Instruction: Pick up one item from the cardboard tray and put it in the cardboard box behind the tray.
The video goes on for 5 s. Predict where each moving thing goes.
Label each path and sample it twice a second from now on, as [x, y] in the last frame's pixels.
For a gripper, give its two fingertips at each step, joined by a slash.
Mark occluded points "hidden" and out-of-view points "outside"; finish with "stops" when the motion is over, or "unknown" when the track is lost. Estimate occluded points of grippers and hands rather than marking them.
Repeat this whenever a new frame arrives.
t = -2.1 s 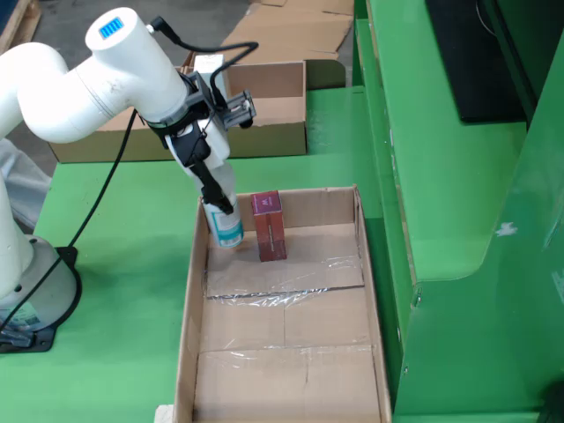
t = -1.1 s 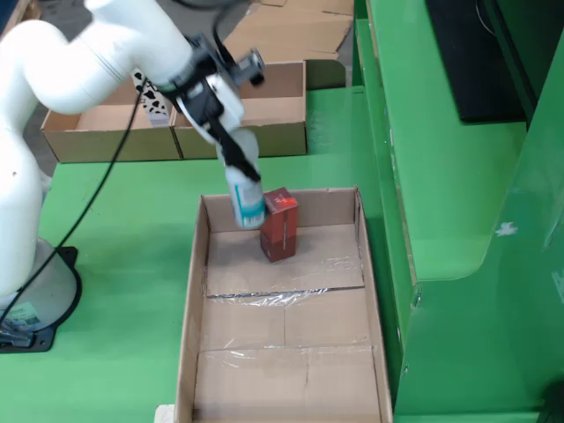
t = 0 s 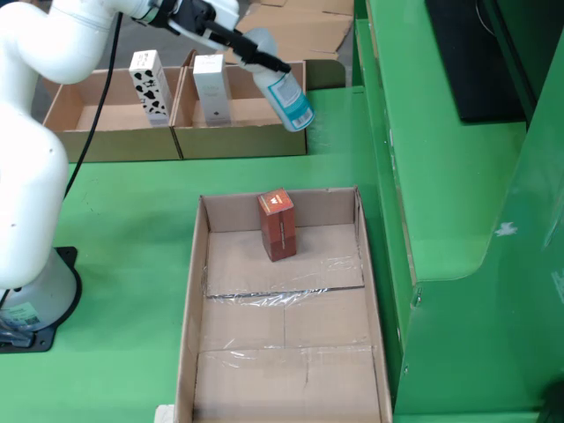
white and teal bottle: [279, 81] [283, 33] [256, 4] [230, 5] [221, 12] [217, 8] [185, 8] [137, 22] [81, 5] [91, 6] [88, 8]
robot's right gripper: [276, 58]/[289, 71] [270, 4]/[286, 8] outside outside outside outside outside [138, 4]/[158, 3] outside outside outside

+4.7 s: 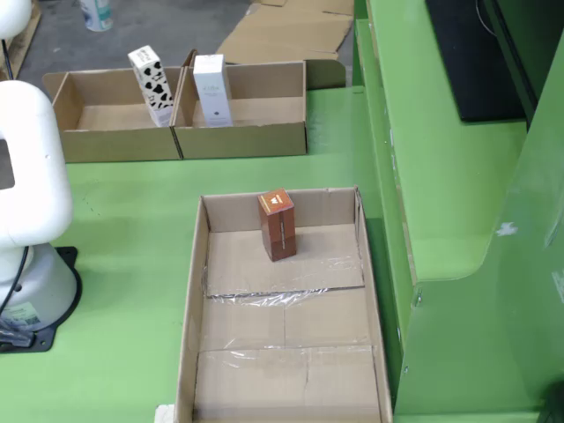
white and teal bottle: [94, 4] [84, 11] [84, 38] [86, 72] [104, 87] [124, 69] [130, 52] [105, 70] [105, 70] [113, 60] [128, 49]
white carton with black hearts: [153, 86] [153, 86] [153, 86] [153, 86] [155, 85] [161, 85] [166, 85] stops
robot's right gripper: outside outside [93, 13]/[116, 20] [99, 56]/[120, 60] [104, 68]/[125, 71] [139, 49]/[156, 42] [135, 33]/[154, 36] [117, 52]/[137, 58] [118, 52]/[138, 57] [122, 39]/[143, 43] [129, 28]/[149, 28]

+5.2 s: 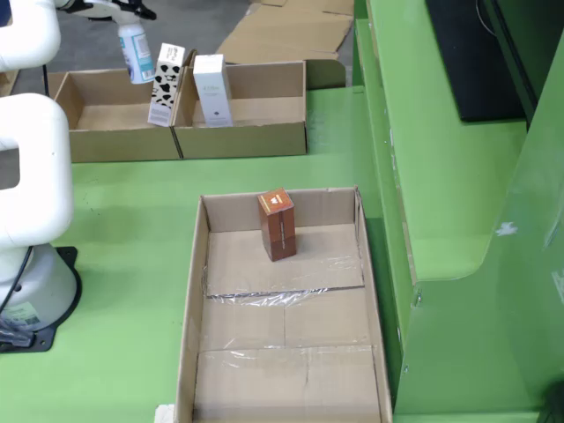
white and teal bottle: [135, 45] [136, 29] [126, 49] [103, 98] [93, 118] stops
robot's right gripper: [133, 19]/[152, 17] [141, 3]/[160, 1] [137, 4]/[159, 0] [129, 4]/outside [124, 4]/outside [105, 6]/[156, 4] [103, 20]/[153, 16] [146, 7]/outside [195, 6]/outside [243, 29]/[283, 19] [288, 64]/[325, 61]

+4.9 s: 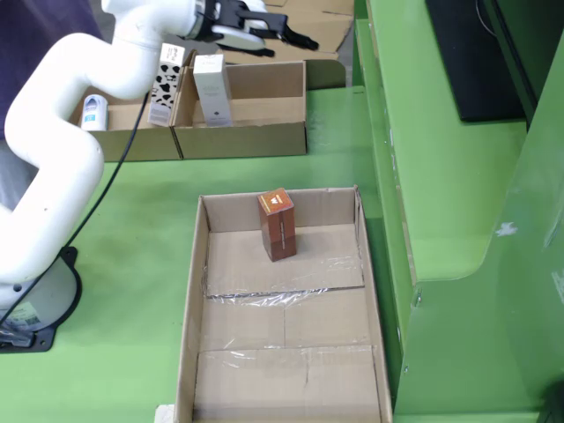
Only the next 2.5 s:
robot's right gripper: [280, 57]/[318, 52] [316, 98]/[346, 108] [340, 151]/[355, 181] [346, 221]/[340, 268] [346, 226]/[338, 275] [346, 226]/[338, 275]

